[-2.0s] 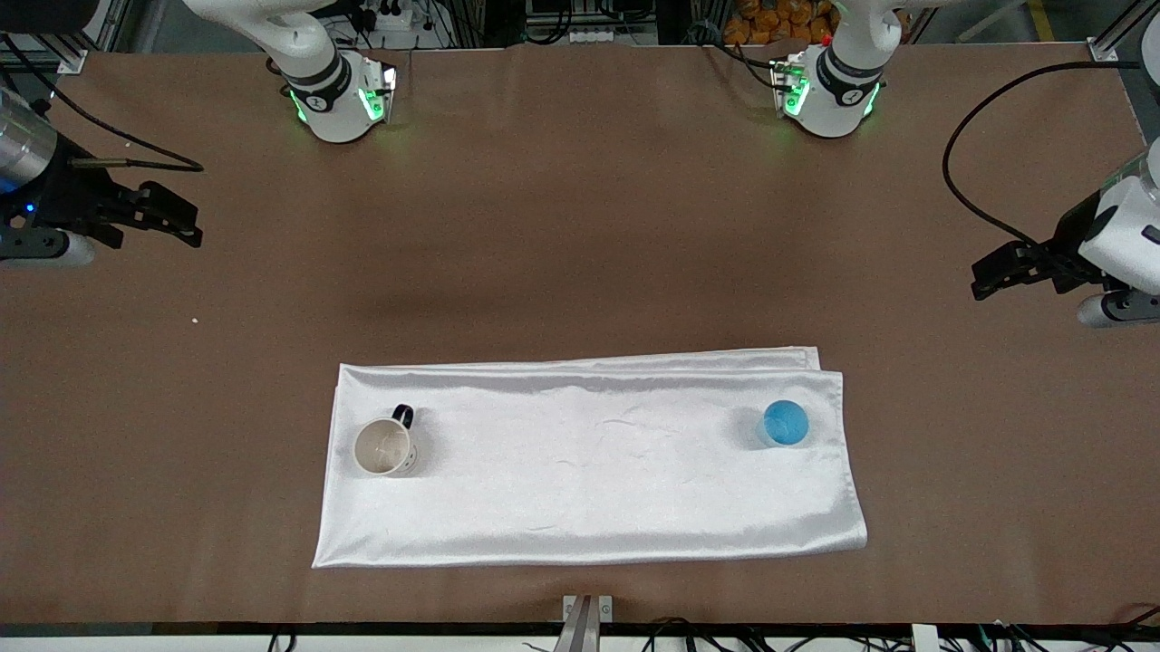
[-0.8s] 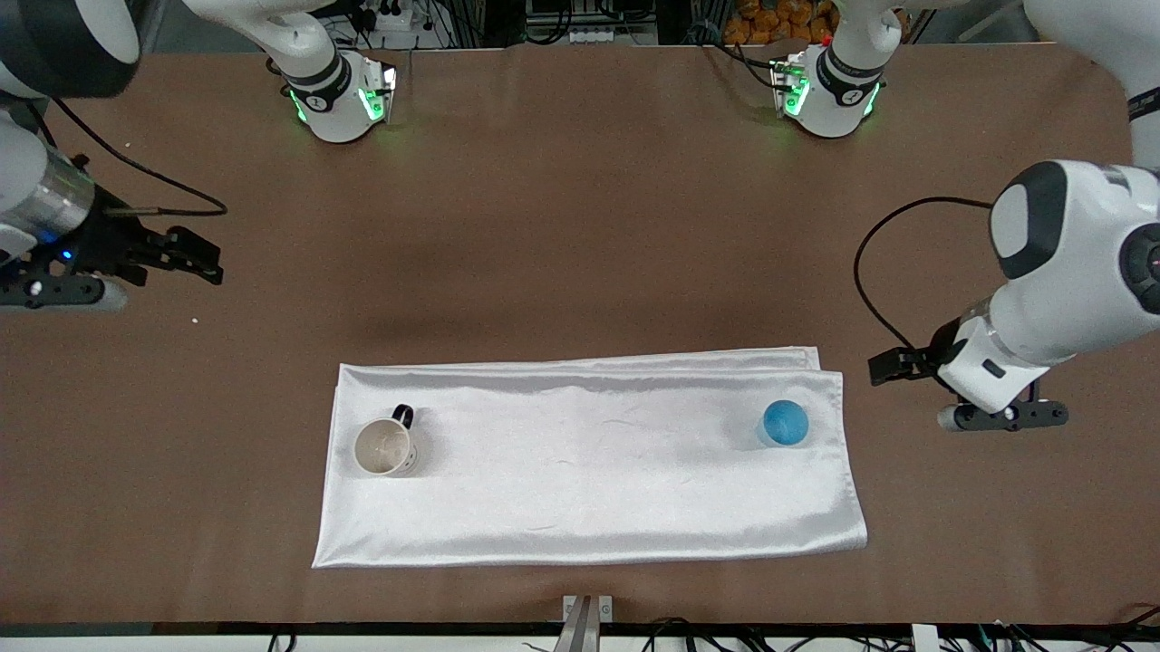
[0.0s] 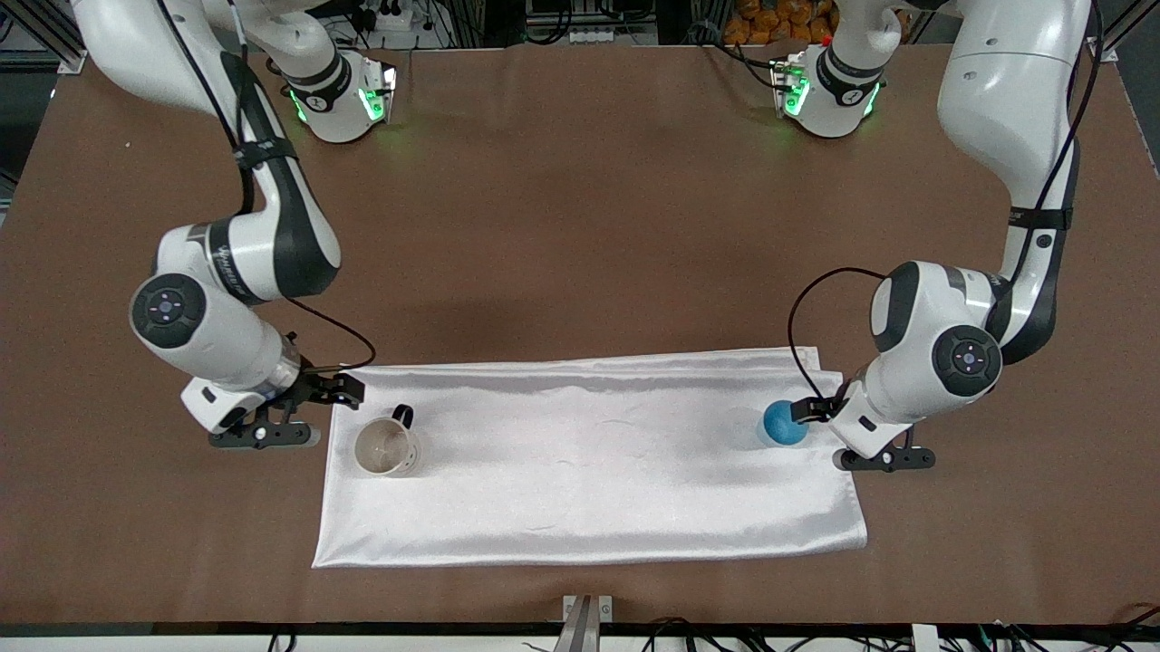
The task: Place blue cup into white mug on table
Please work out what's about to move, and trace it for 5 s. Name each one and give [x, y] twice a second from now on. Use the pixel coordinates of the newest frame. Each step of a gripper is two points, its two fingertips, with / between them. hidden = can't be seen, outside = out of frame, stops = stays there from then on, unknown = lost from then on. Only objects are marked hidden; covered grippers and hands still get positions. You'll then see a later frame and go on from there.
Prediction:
white mug with black handle: [386, 446] [386, 446] [386, 446] [387, 450] [390, 454] [403, 450] [428, 407] [466, 357] [504, 308] [539, 267] [558, 264]
blue cup: [785, 424] [785, 424] [785, 424] [787, 426] [789, 429] [795, 432] [798, 423] [766, 401] [733, 378] [700, 357] [674, 343]
robot's left gripper: [800, 419]/[854, 418] [793, 423]/[844, 421] [784, 429]/[831, 424] [795, 430]/[807, 429] [800, 431]/[802, 431] [804, 439]/[806, 439] [819, 428]/[821, 427] [802, 402]/[804, 401] [752, 379]/[755, 379] [716, 362]/[718, 362] [691, 347]/[693, 346]
robot's right gripper: [296, 406]/[353, 404] [372, 395]/[422, 401] [377, 396]/[425, 403] [380, 412]/[427, 416] [398, 423]/[419, 424] [409, 424]/[418, 424] [424, 370]/[434, 369] [442, 322]/[452, 321] [502, 265]/[512, 265] [546, 238]/[555, 238] [561, 238]/[569, 239]

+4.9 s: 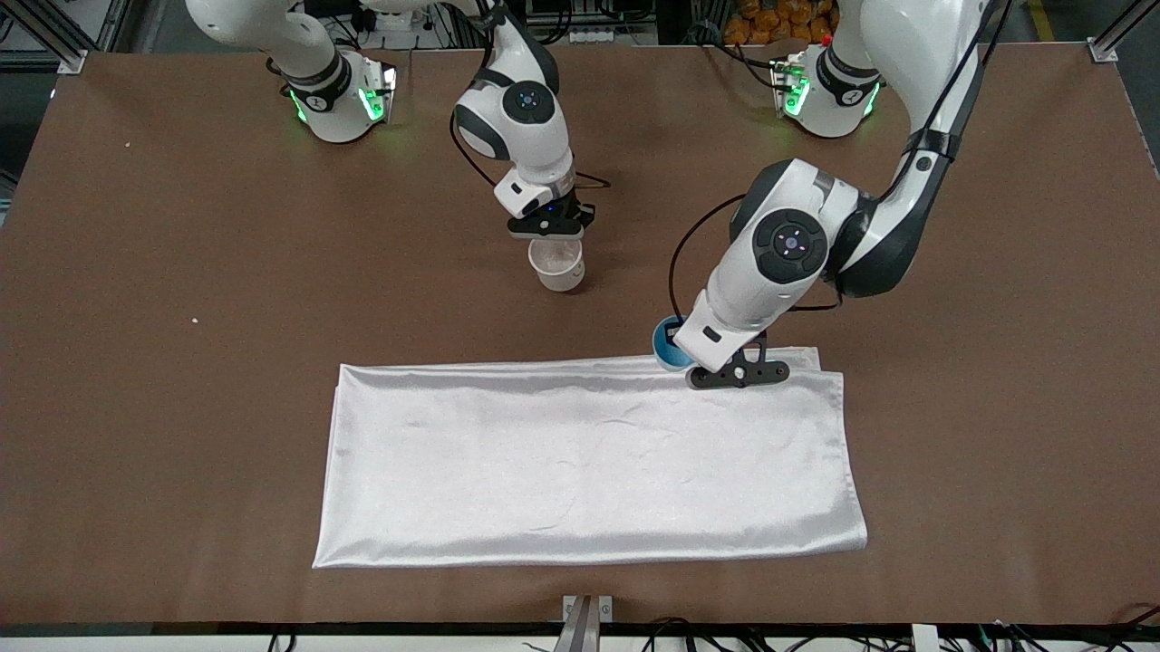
blue cup: [674, 344] [672, 340] [681, 335] [653, 313] [605, 290] [567, 280] stops
robot's left gripper: [693, 348]/[695, 348] [690, 346]/[693, 346] [700, 339]/[702, 339] [692, 324]/[694, 324] [625, 284]/[628, 283] [583, 277]/[586, 277] [571, 276]/[573, 275] [562, 278]/[583, 273] [559, 295]/[612, 282] [604, 292]/[664, 278] [724, 298]/[793, 287]
robot's right gripper: [560, 237]/[569, 237] [565, 244]/[576, 245] [543, 254]/[586, 262] [418, 353]/[470, 353] [283, 393]/[338, 384] [260, 379]/[317, 370] [249, 367]/[307, 359] [241, 373]/[300, 365] [223, 349]/[285, 341] [250, 269]/[317, 253] [209, 155]/[287, 143]

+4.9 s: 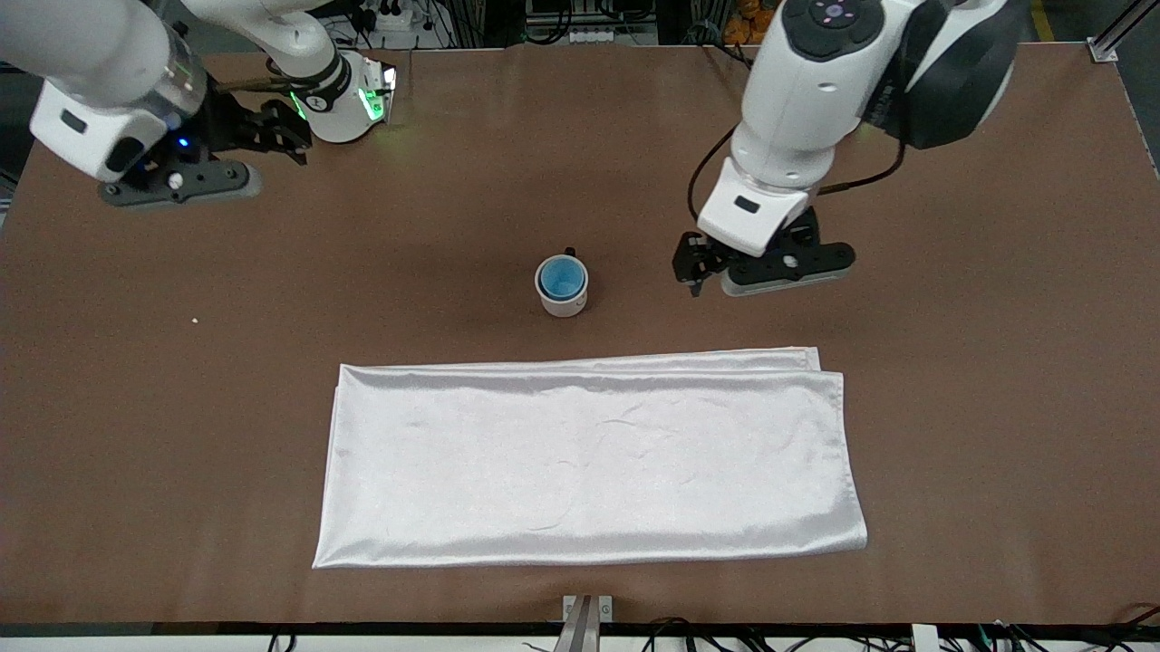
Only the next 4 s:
robot's left gripper: [694, 292]/[761, 281] [841, 331]/[912, 323] [893, 323]/[965, 313] [945, 304]/[1022, 299] [968, 285]/[1041, 277] [963, 270]/[1038, 266] stops
robot's right gripper: [225, 169]/[301, 157] [200, 219]/[277, 214] [83, 187]/[168, 192] [130, 223]/[205, 220] [126, 235]/[197, 237] [108, 249]/[180, 249] [100, 267]/[173, 267] [100, 266]/[173, 267] unknown

